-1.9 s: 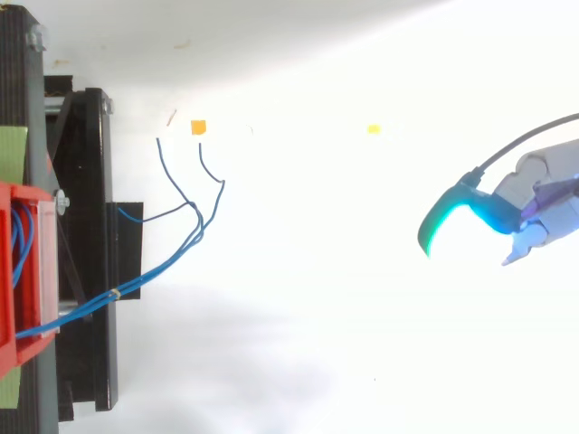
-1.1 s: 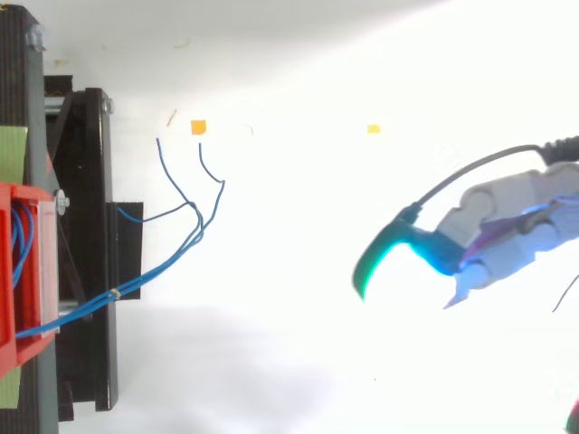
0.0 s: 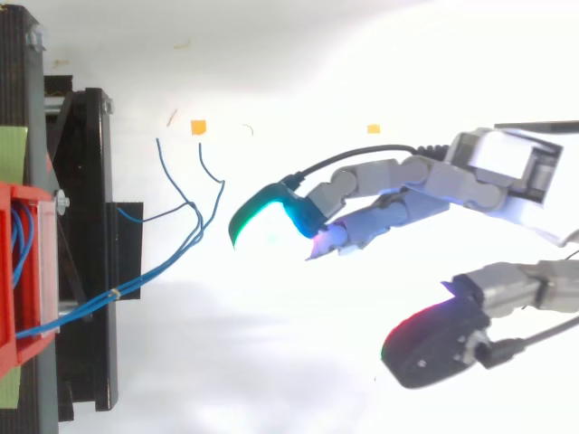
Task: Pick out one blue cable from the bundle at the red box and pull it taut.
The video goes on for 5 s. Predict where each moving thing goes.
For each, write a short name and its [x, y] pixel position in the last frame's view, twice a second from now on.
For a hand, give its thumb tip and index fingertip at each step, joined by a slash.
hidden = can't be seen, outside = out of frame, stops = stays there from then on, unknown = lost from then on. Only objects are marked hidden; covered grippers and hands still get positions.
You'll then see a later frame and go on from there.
robot hand: [377, 350]/[248, 257] [323, 310]/[215, 242] [305, 274]/[206, 208] [262, 257]/[176, 198] [223, 249]/[146, 199] [191, 254]/[117, 216] [164, 262]/[92, 233] [164, 255]/[89, 225] [165, 257]/[86, 228] [162, 305]/[77, 268] [157, 316]/[92, 290]

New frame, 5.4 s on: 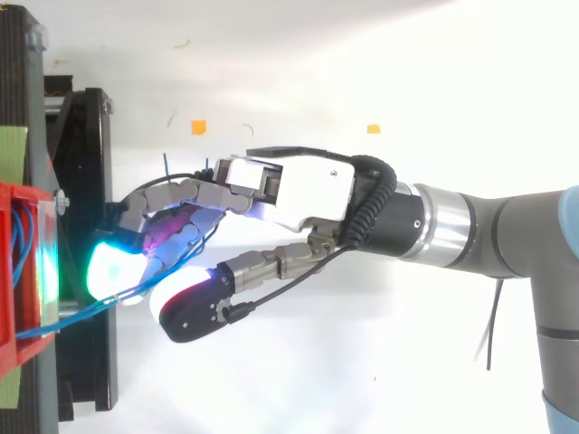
blue cable: [156, 280] [159, 282] [163, 284] [168, 292] [174, 297] [174, 302] [174, 305] [176, 313] [181, 329] [185, 337] [188, 339]
blue cable: [150, 283] [154, 285] [158, 287] [162, 295] [168, 303] [168, 307] [169, 311] [172, 321] [178, 338] [182, 347] [185, 350]
blue cable: [148, 287] [152, 289] [156, 291] [161, 299] [166, 307] [166, 311] [167, 315] [170, 325] [176, 342] [180, 352] [183, 356]
robot hand: [154, 316]/[109, 303] [150, 324]/[112, 309] [151, 336]/[116, 314] [145, 334]/[118, 324] [149, 344]/[125, 331] [147, 346]/[129, 335] [148, 348]/[133, 338] [152, 358]/[137, 348] [160, 378]/[146, 363] [170, 388]/[159, 369] [178, 392]/[168, 366]

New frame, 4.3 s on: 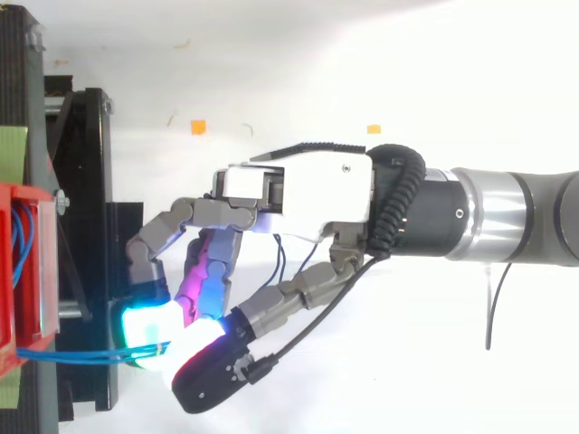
blue cable: [181, 346] [184, 349] [187, 352] [188, 354] [188, 359] [188, 364] [188, 366] [186, 366] [188, 366] [186, 368] [182, 366]
blue cable: [179, 350] [182, 354] [185, 359] [186, 361] [186, 364] [186, 366] [186, 368] [185, 369] [186, 371] [185, 372] [181, 368]
robot hand: [166, 386]/[156, 370] [175, 391]/[164, 367] [183, 395]/[173, 365] [186, 397]/[176, 363] [192, 402]/[178, 362] [197, 405]/[176, 364] [194, 402]/[174, 365] [186, 395]/[172, 364] [190, 399]/[177, 363] [202, 409]/[170, 365] [174, 378]/[153, 365]

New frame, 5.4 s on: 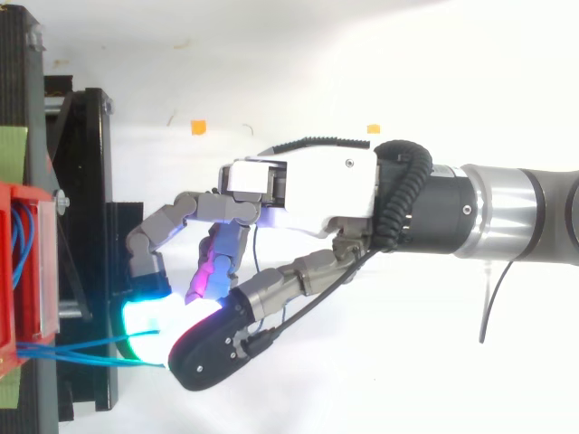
blue cable: [186, 328] [186, 328] [201, 302] [216, 276] [224, 265] [226, 274] [226, 278] stops
blue cable: [181, 363] [181, 363] [191, 339] [202, 314] [208, 298] [214, 303] [206, 298] [186, 278] [175, 276] stops
blue cable: [179, 365] [179, 365] [189, 348] [199, 331] [166, 310] [168, 312] [156, 321] [157, 310] stops
robot hand: [164, 362]/[155, 363] [162, 363]/[156, 364] [207, 325]/[202, 328] [252, 287]/[247, 291] [278, 270]/[274, 276] [276, 282]/[272, 285] [276, 285]/[271, 287] stops

